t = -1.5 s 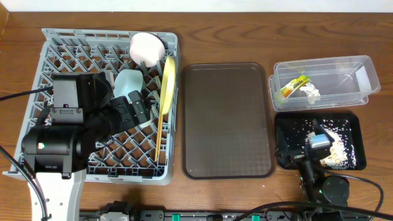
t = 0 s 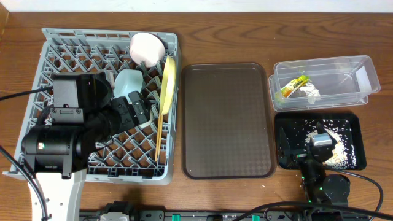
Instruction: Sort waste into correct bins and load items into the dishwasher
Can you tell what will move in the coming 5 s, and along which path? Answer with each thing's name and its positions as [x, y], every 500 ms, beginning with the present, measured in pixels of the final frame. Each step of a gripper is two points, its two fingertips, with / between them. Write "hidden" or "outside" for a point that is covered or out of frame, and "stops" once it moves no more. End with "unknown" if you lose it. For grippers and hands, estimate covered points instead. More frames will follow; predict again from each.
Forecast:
robot's left gripper: [121, 104]/[152, 95] [91, 125]/[129, 119] [93, 171]/[129, 168] [91, 135]/[126, 133] [96, 119]/[129, 119] [111, 124]/[139, 121] stops

